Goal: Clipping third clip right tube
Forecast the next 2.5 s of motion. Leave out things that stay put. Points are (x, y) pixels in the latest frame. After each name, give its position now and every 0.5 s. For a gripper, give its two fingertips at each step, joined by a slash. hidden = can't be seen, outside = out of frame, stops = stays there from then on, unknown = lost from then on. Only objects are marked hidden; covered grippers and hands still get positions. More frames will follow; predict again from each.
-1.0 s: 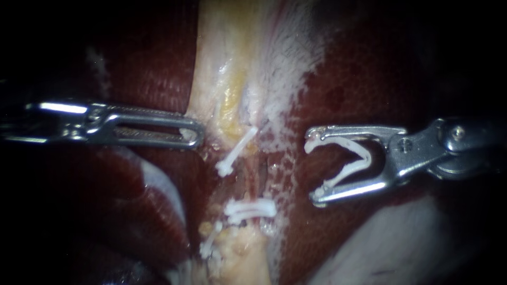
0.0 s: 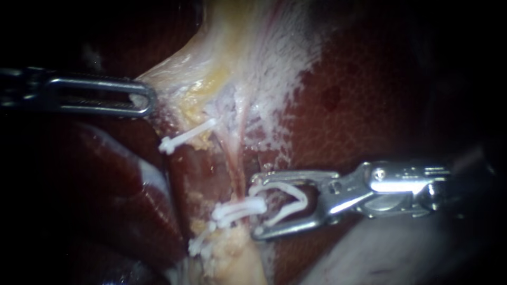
white surgical clip: (279, 201) (274, 190) (264, 188) (252, 193) (242, 197) (241, 199)
pale yellowish gallbladder tissue: (212, 70) (215, 76) (215, 80) stops
left gripper: (154, 103)/(153, 93) (154, 121)/(154, 111) (155, 129)/(155, 119) (156, 131)/(156, 122) stops
right gripper: (253, 177)/(254, 236) (249, 165)/(249, 221) (240, 165)/(239, 218) (228, 173)/(226, 222) (218, 183)/(216, 222) (215, 197)/(214, 211)

